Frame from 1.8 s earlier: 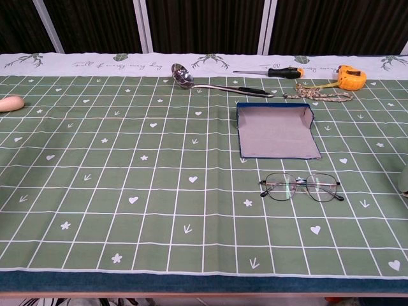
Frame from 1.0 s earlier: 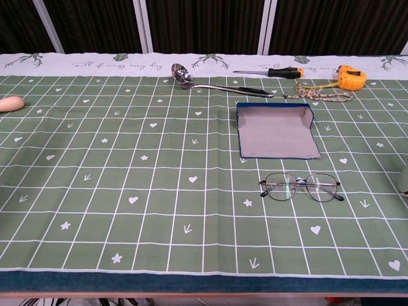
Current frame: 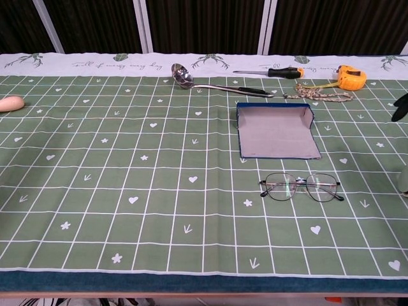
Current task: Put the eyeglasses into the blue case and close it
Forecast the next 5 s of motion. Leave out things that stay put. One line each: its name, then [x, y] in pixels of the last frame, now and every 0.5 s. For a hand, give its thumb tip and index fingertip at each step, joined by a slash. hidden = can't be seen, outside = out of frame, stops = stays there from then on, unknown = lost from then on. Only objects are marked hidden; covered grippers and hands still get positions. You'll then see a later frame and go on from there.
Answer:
thin-framed eyeglasses: [301, 187] [301, 187] [301, 187] [301, 187] [301, 186] [301, 187] [298, 169] [294, 131] [285, 116] [276, 114] [273, 118]
right robot hand: [407, 145]/[392, 120] [341, 166]/[329, 143] [311, 182]/[305, 162] [307, 189]/[305, 173] [302, 188]/[303, 178] [300, 185]/[302, 179] [296, 165]/[299, 161] [293, 128]/[296, 124] [284, 112]/[286, 109] [274, 109]/[277, 106] [271, 115]/[273, 113]

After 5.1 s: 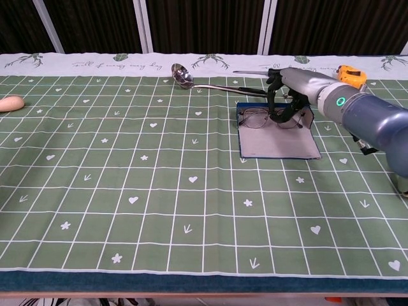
right robot hand: [270, 116]/[272, 113] [266, 114]/[262, 90] [268, 113]/[258, 77] [282, 131]/[265, 110] [287, 137]/[270, 119] [289, 135]/[274, 118] [287, 132]/[275, 113] [295, 150]/[280, 99] [305, 162]/[291, 97] [298, 163]/[285, 99] [294, 160]/[282, 99]

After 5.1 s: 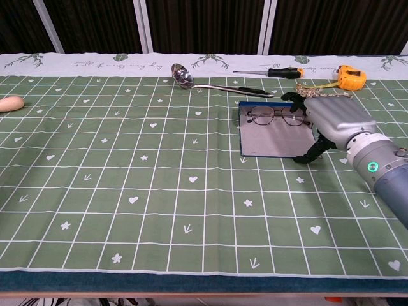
thin-framed eyeglasses: [278, 116] [278, 116] [277, 115] [277, 114] [275, 110] [273, 106] [273, 106] [273, 106] [273, 106] [272, 107] [272, 110]
blue folding glasses case: [278, 130] [278, 130] [277, 129] [277, 128] [274, 119] [272, 112] stops
right robot hand: [294, 159]/[281, 98] [291, 159]/[280, 103] [289, 158]/[279, 109] [289, 156]/[279, 115] [289, 142]/[279, 113] [295, 125]/[280, 92] [287, 129]/[278, 110] [284, 125]/[281, 118] [280, 124]/[279, 118] [277, 129]/[279, 122] [278, 129]/[276, 120]

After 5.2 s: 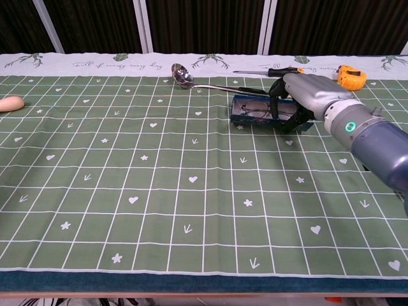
thin-framed eyeglasses: [272, 111] [263, 124] [259, 126] hidden hidden hidden hidden hidden hidden hidden hidden
blue folding glasses case: [271, 113] [266, 126] [260, 129] [258, 123] [260, 115] [261, 109] [263, 106] [267, 101] stops
right robot hand: [278, 129]/[275, 119] [274, 133]/[272, 125] [263, 132]/[264, 125] [261, 116]/[263, 110] [263, 109]/[265, 103] [263, 99]/[266, 95] [265, 97]/[267, 93] [271, 91]/[271, 86] [279, 88]/[275, 82] [283, 96]/[275, 80] [282, 106]/[273, 79]

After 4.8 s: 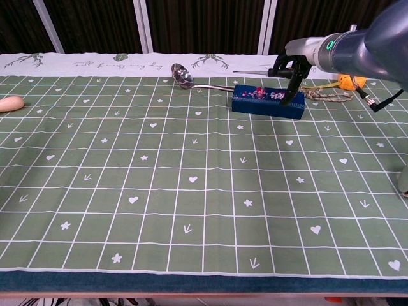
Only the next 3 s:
right robot hand: [281, 104]/[270, 75] [283, 108]/[278, 84] [282, 111]/[279, 89] [281, 113]/[278, 92] [279, 114]/[278, 94] [282, 106]/[275, 72] [334, 90]/[323, 33]

